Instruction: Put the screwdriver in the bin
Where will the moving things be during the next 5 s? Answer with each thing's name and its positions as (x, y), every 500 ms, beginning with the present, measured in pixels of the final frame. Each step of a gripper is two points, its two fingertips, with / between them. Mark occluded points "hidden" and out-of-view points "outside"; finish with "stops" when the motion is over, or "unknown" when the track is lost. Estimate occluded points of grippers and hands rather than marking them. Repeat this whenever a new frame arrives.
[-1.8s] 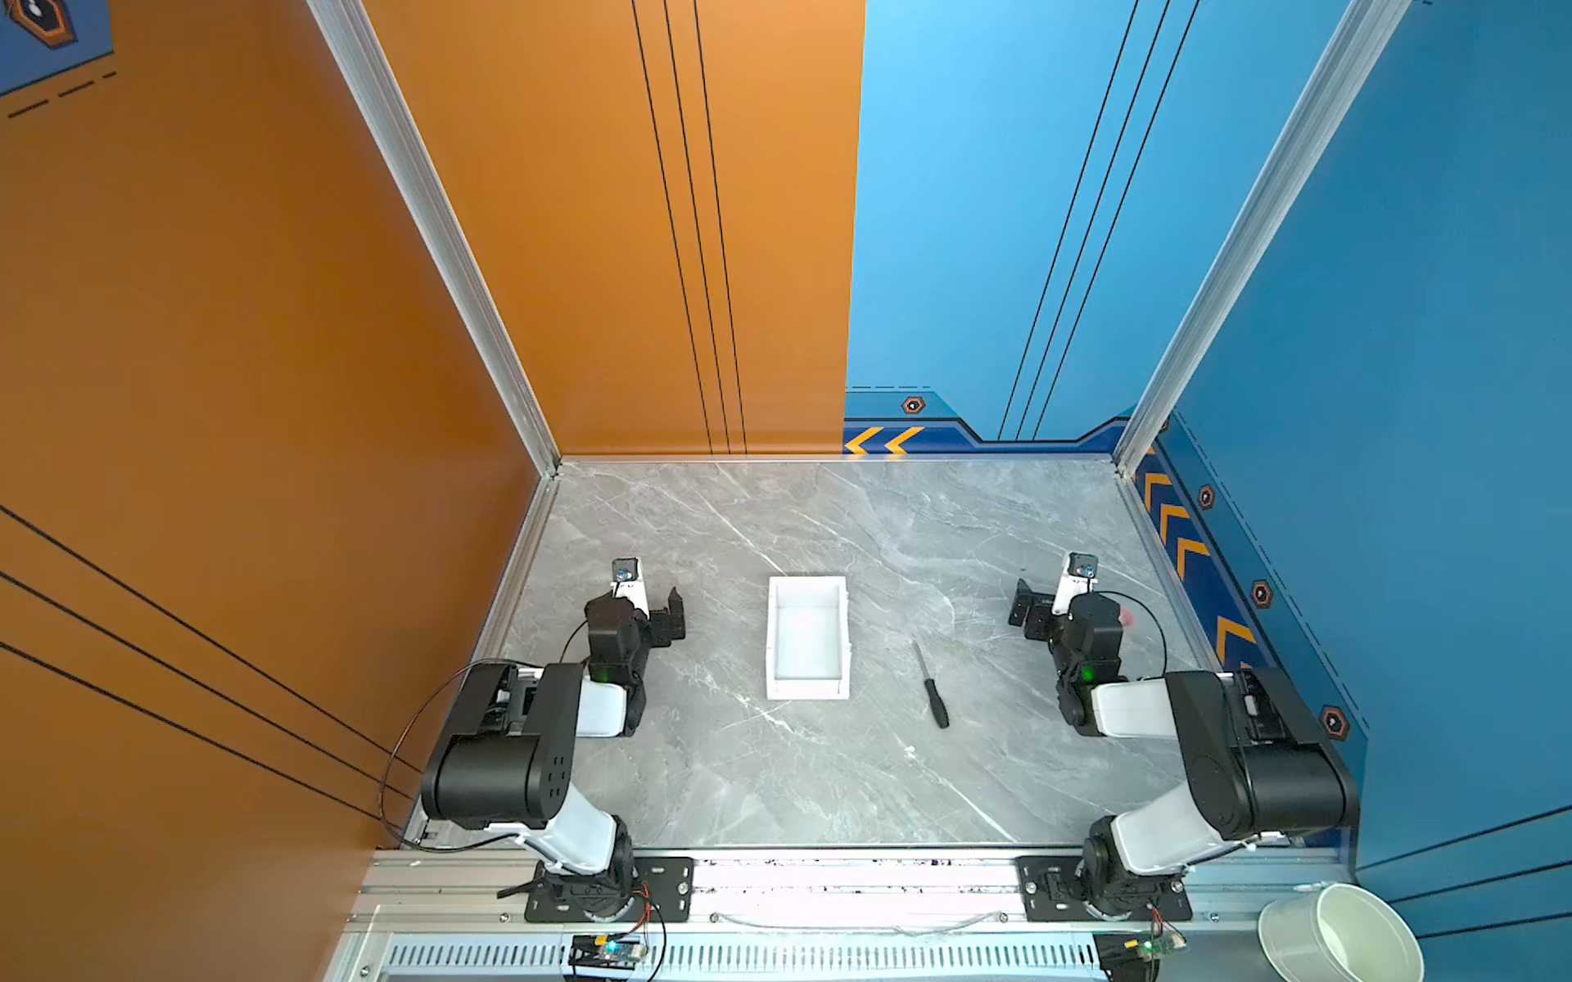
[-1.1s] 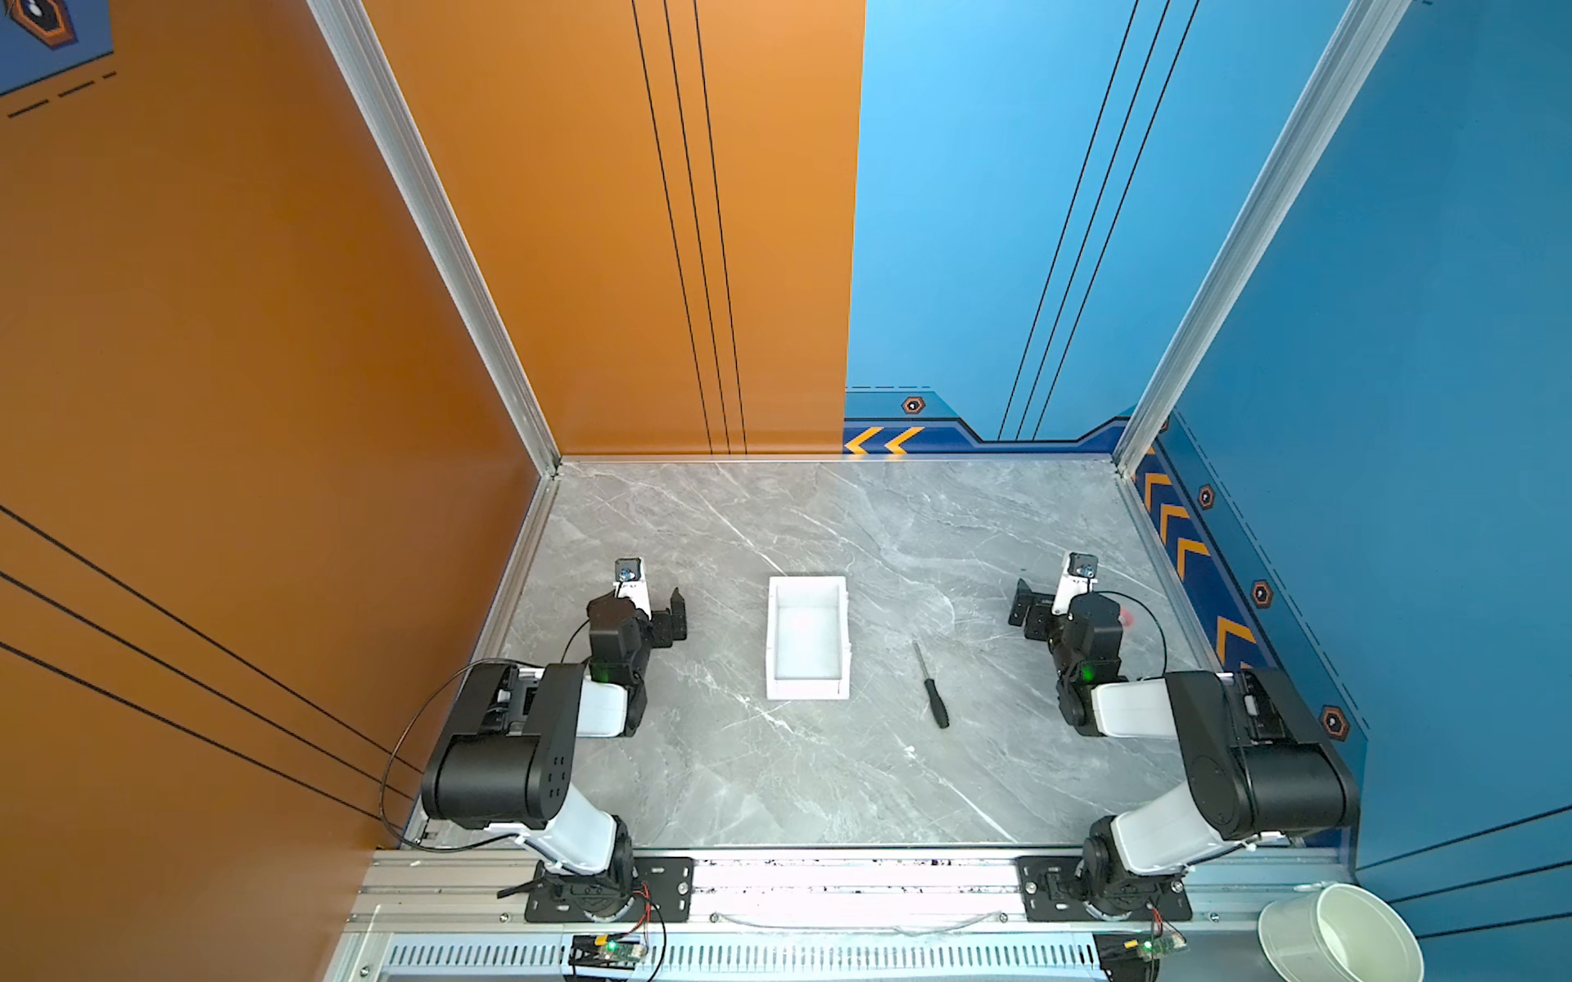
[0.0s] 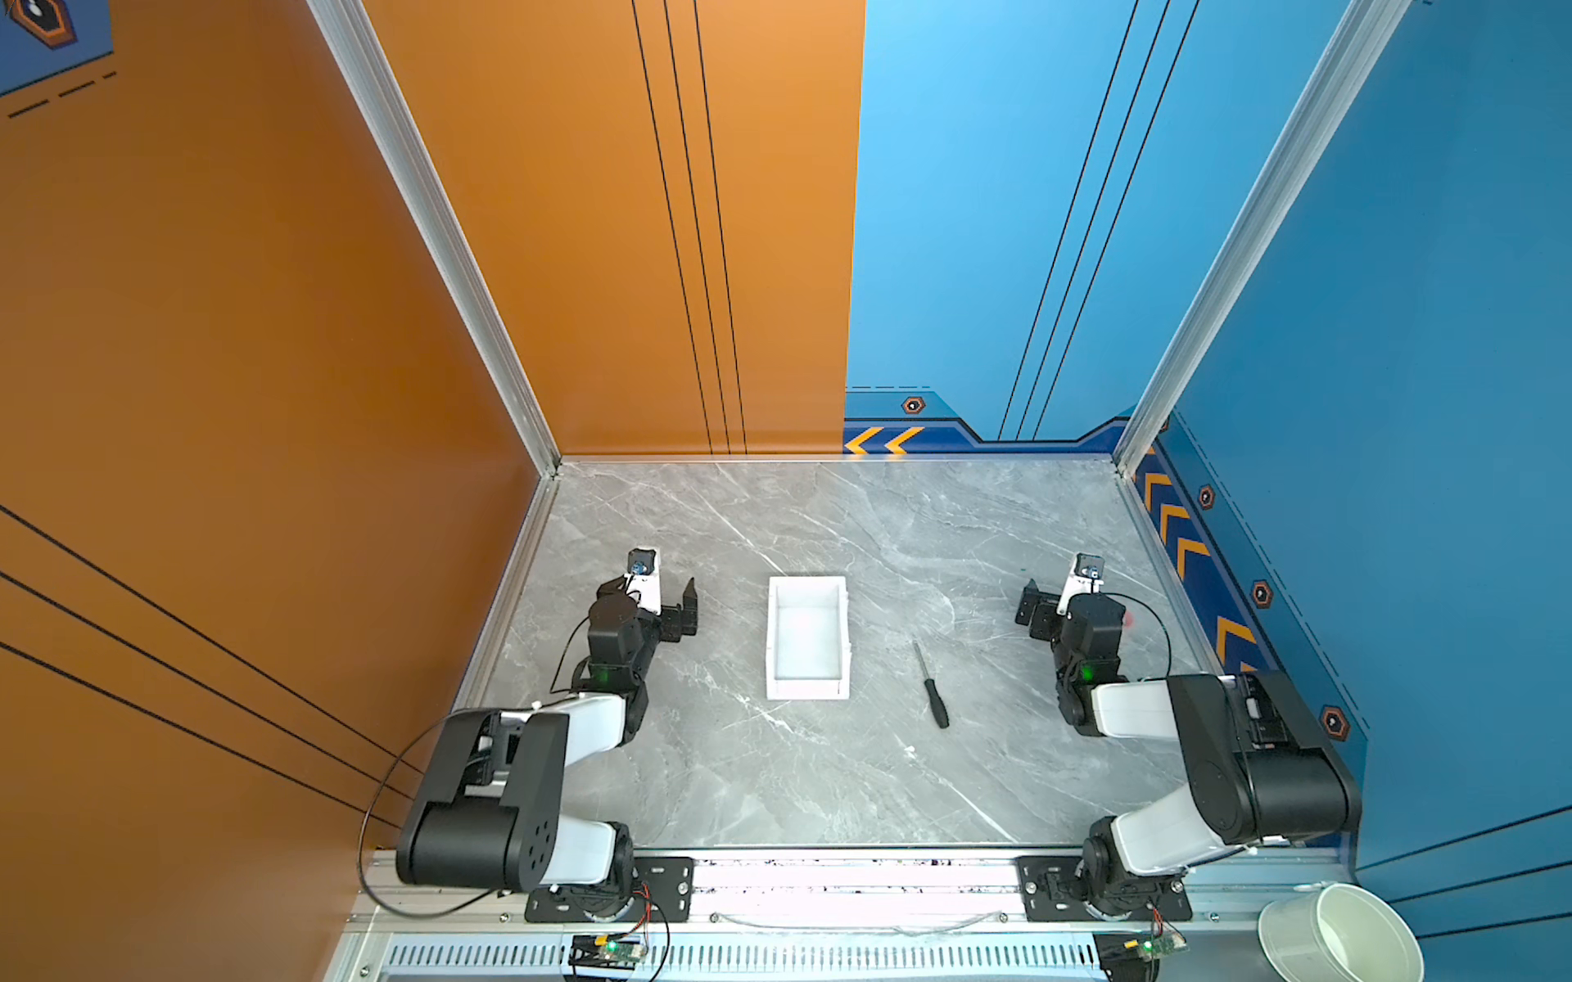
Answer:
robot's left gripper: (632, 575)/(692, 581) (638, 541)/(700, 556) (643, 553)/(703, 575) (647, 585)/(706, 609) (650, 580)/(710, 605) (647, 577)/(708, 602) (646, 577)/(707, 601) (643, 575)/(705, 601) (637, 575)/(700, 599) (629, 574)/(694, 597) (623, 573)/(689, 594)
robot's right gripper: (1032, 583)/(1093, 595) (1049, 531)/(1117, 551) (967, 629)/(1018, 634) (925, 683)/(961, 681) (918, 709)/(946, 705) (922, 711)/(943, 708) (931, 708)/(943, 706) (926, 682)/(938, 681) (893, 643)/(905, 641) (834, 644)/(845, 640) (817, 659)/(828, 654)

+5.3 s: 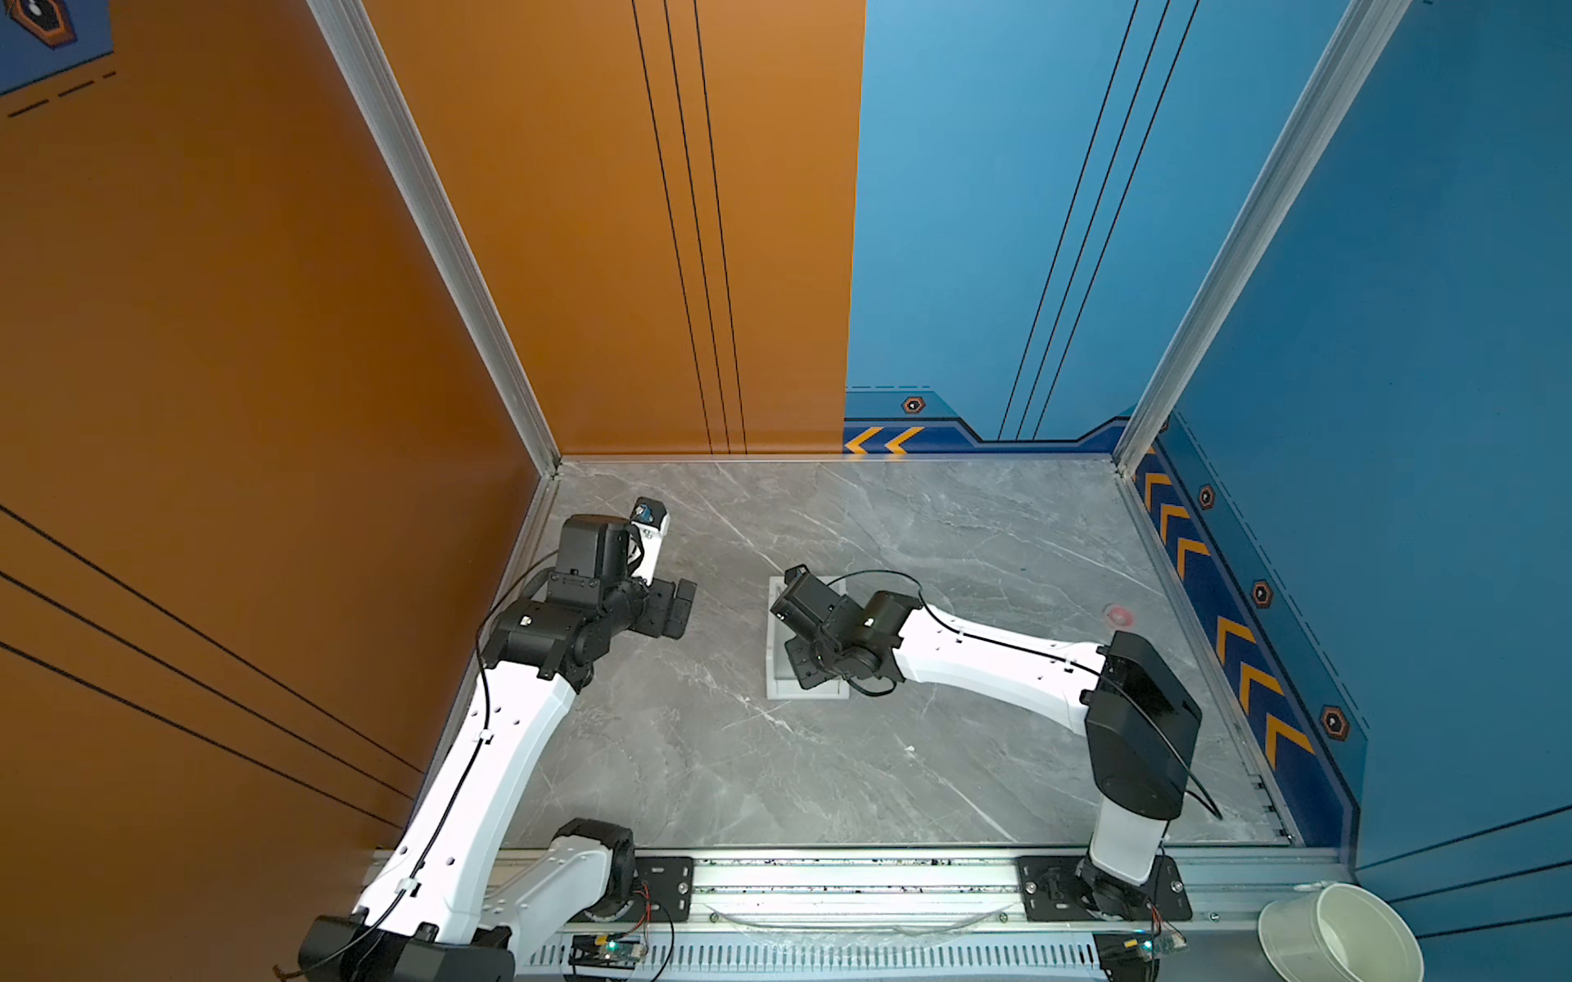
robot's left gripper: (620, 573)/(687, 593) (620, 573)/(687, 593) (619, 573)/(687, 592) (619, 573)/(687, 592) (619, 573)/(687, 592) (621, 573)/(688, 592) (623, 562)/(690, 574) (589, 567)/(654, 561) (597, 601)/(657, 594) (608, 610)/(666, 605) (618, 601)/(676, 601)
robot's right gripper: (805, 657)/(816, 652) (806, 662)/(817, 657) (803, 659)/(813, 655) (804, 661)/(815, 656) (800, 661)/(821, 652) (793, 621)/(823, 608) (892, 572)/(948, 567) (988, 586)/(1051, 597) (1035, 583)/(1099, 602) (1049, 594)/(1114, 611) (1034, 586)/(1096, 599)

